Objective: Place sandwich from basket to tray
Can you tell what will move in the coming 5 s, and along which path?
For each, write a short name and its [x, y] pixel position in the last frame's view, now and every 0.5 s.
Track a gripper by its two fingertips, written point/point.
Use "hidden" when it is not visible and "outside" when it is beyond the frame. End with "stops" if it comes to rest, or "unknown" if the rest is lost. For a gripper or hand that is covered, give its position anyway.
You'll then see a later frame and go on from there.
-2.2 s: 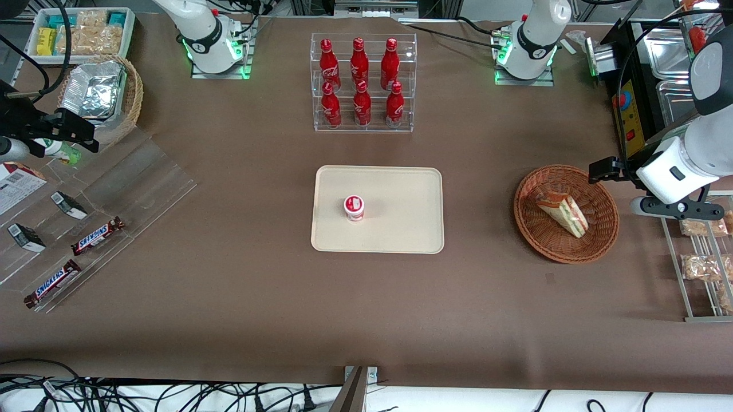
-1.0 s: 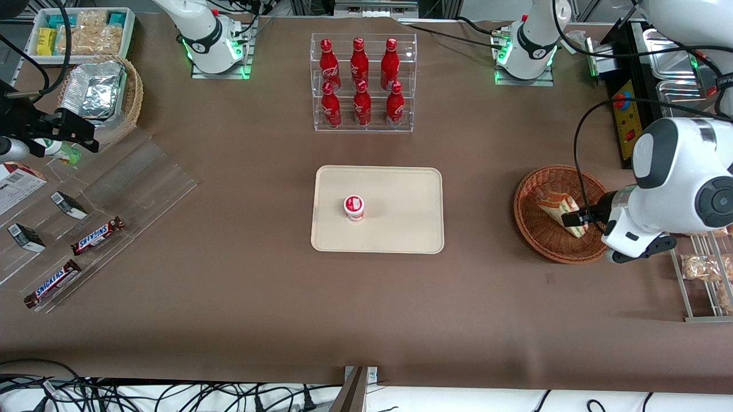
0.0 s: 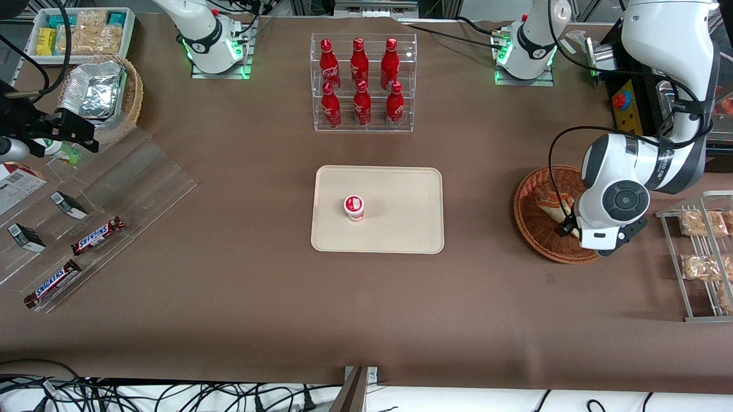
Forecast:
wrapped triangular sandwich: [564, 213] [564, 213] [564, 213] [564, 213] [564, 213] [564, 213] [559, 214] [518, 211] [460, 205] [427, 204] [417, 206]
gripper: [564, 226]/[589, 204] [559, 223]/[583, 201] [555, 221]/[579, 198] [553, 218]/[577, 196] [556, 212]/[572, 198] [561, 209]/[567, 203] [560, 211]/[570, 203] [518, 204]/[529, 198] [444, 184]/[457, 180] [415, 189]/[427, 188] [409, 194]/[420, 193]

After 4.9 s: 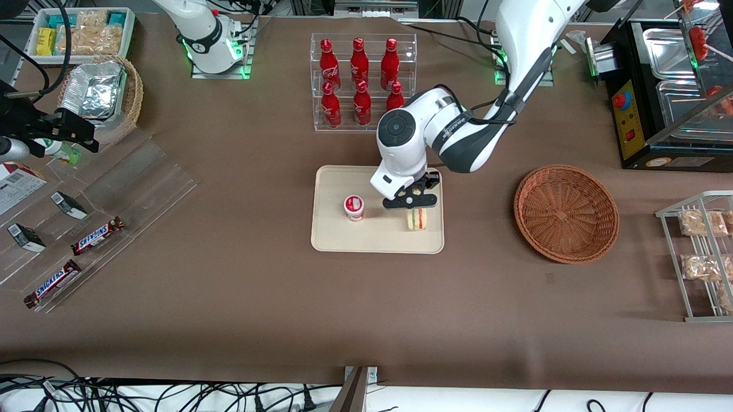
gripper: [409, 192]/[421, 191] [409, 196]/[421, 195] [411, 199]/[422, 198] [410, 199]/[422, 198] [407, 197]/[419, 196] [404, 196]/[416, 195] [394, 197]/[422, 195] [394, 197]/[425, 193] [411, 198]/[445, 192] [447, 204]/[485, 195] [480, 206]/[521, 200]

